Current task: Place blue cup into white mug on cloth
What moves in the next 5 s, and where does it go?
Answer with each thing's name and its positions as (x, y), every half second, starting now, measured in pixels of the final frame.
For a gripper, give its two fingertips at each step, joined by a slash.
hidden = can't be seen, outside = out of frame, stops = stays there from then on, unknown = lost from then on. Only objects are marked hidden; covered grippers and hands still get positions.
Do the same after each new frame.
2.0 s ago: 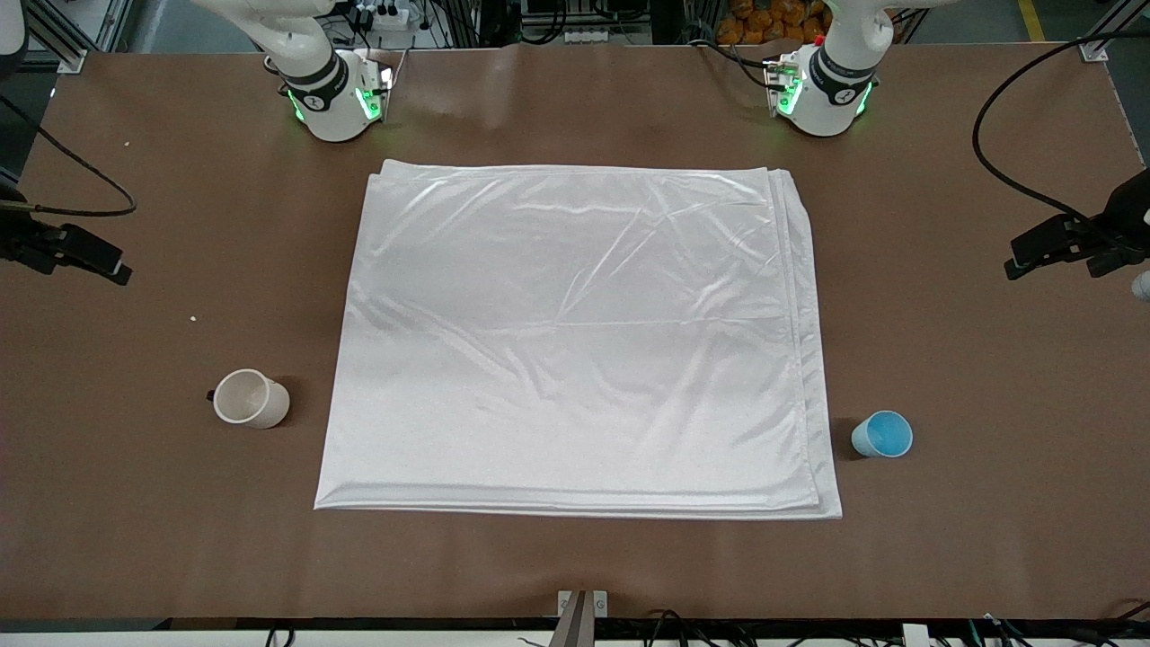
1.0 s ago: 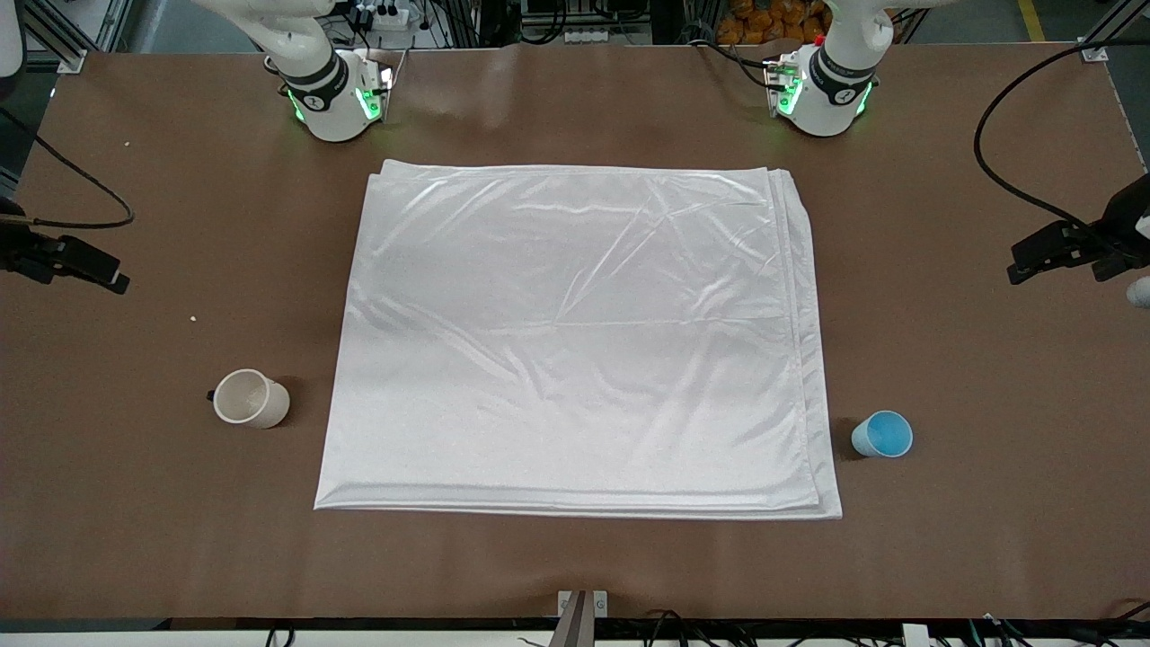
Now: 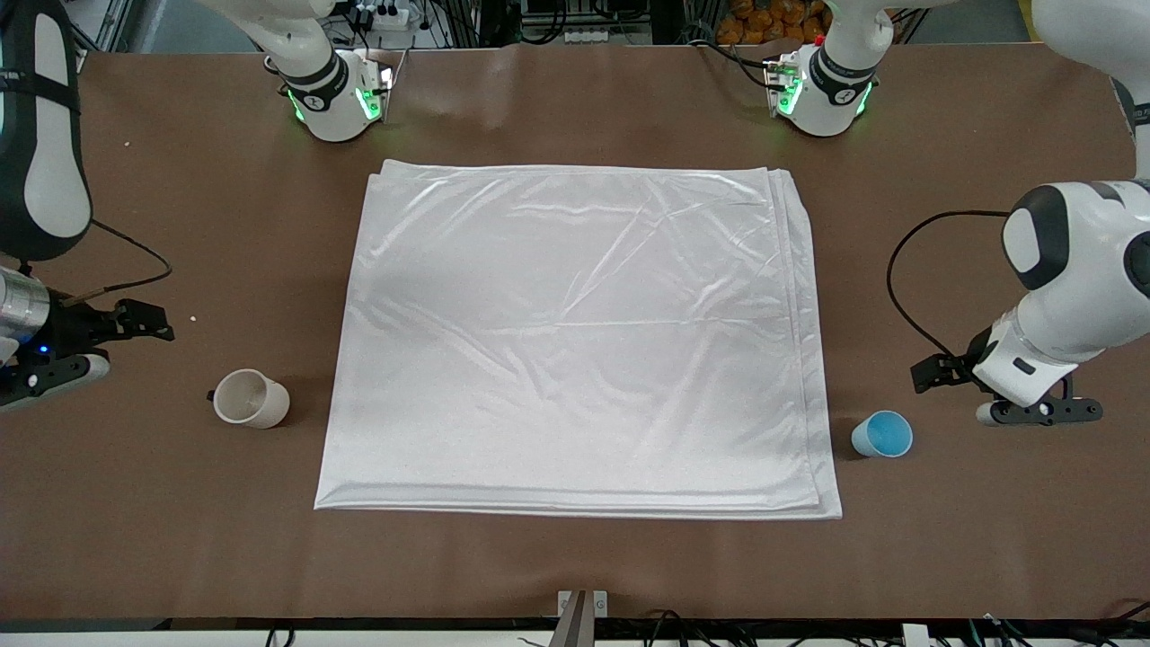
white mug: (250, 399) (250, 399) (250, 399) (250, 399) (250, 399) (250, 399) (250, 399) (254, 397) (269, 394) (309, 392) (390, 381)
blue cup: (882, 435) (882, 435) (882, 435) (882, 435) (882, 433) (883, 427) (887, 428) (893, 421) (901, 407) (910, 393) (922, 380)
left gripper: (171, 329)/(172, 340) (169, 330)/(175, 343) (179, 348)/(188, 363) (180, 372)/(188, 385) (187, 378)/(189, 393) (206, 373)/(201, 396) (220, 369)/(213, 396) (226, 372)/(218, 394) (234, 377)/(229, 392) (274, 379)/(270, 392) (358, 371)/(355, 383)
right gripper: (911, 376)/(916, 392) (889, 389)/(893, 402) (887, 405)/(891, 416) (886, 416)/(890, 427) (889, 417)/(892, 429) (893, 416)/(897, 428) (893, 417)/(898, 428) (902, 409)/(905, 420) (913, 391)/(916, 402) (924, 373)/(928, 386) (937, 359)/(943, 372)

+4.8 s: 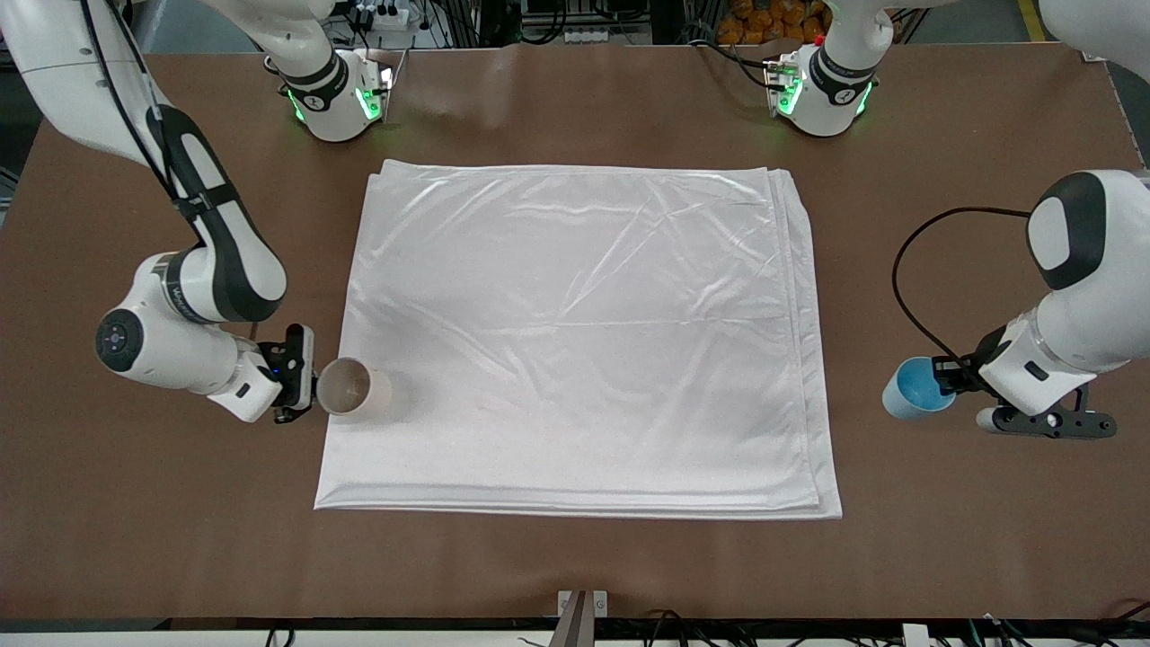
white mug: (352, 388) (451, 370) (525, 342) (556, 329) (565, 325) stops
blue cup: (918, 386) (927, 370) (915, 357) (906, 348) (906, 341) (892, 332) (831, 315) (740, 295) (627, 284) (577, 295) (566, 305)
left gripper: (318, 377)/(314, 390) (423, 359)/(421, 372) (504, 333)/(501, 344) (536, 322)/(532, 333) (546, 320)/(541, 334) (526, 322)/(517, 341) (424, 325)/(410, 349) (285, 318)/(267, 340) (200, 273)/(185, 281) (144, 264)/(145, 284) (138, 276)/(139, 292)
right gripper: (933, 367)/(938, 379) (944, 347)/(950, 360) (933, 332)/(938, 344) (924, 323)/(930, 336) (924, 316)/(929, 328) (908, 305)/(914, 318) (844, 287)/(849, 300) (746, 268)/(751, 280) (625, 264)/(630, 275) (576, 281)/(581, 292) (566, 292)/(571, 303)

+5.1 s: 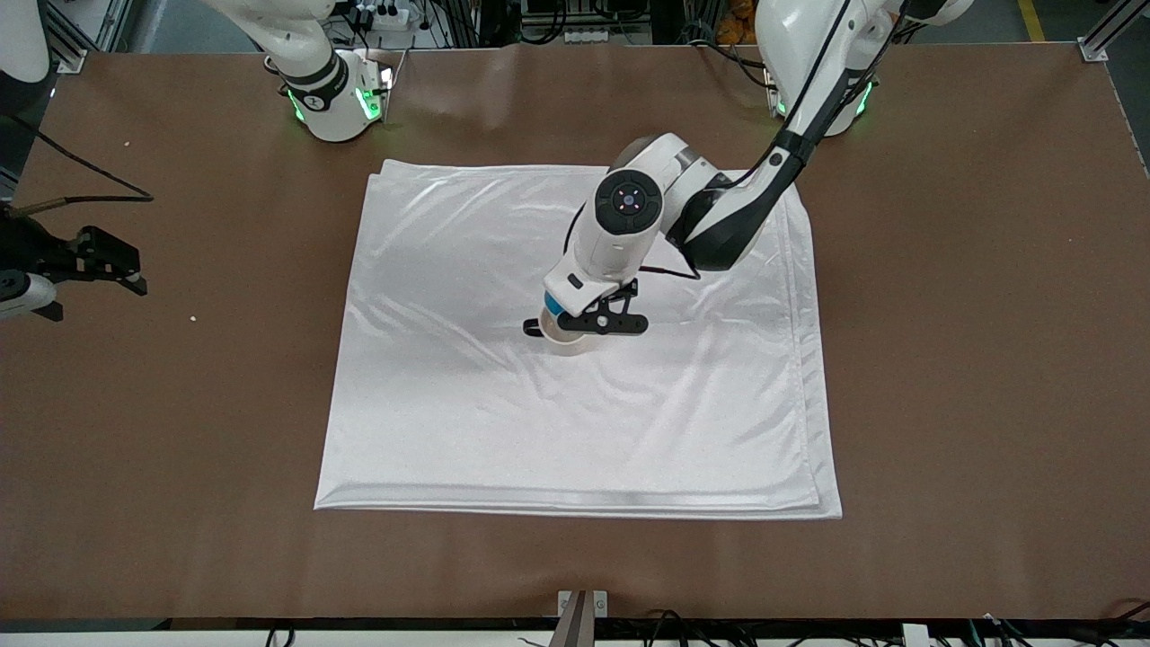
left gripper: (144, 280)/(144, 295) (147, 271)/(140, 286) (151, 239)/(146, 254) (153, 241)/(148, 256) (155, 243)/(150, 257) (154, 243)/(148, 257) (131, 245)/(126, 260) (123, 247)/(118, 262) (126, 248)/(121, 262) stops
right gripper: (566, 293)/(571, 304) (566, 304)/(571, 314) (568, 311)/(577, 323) (583, 325)/(595, 344) (621, 351)/(633, 371) (708, 373)/(717, 393) (814, 366)/(820, 383) (894, 347)/(900, 363) (940, 325)/(945, 340) (967, 298)/(974, 314) (967, 269)/(972, 284)

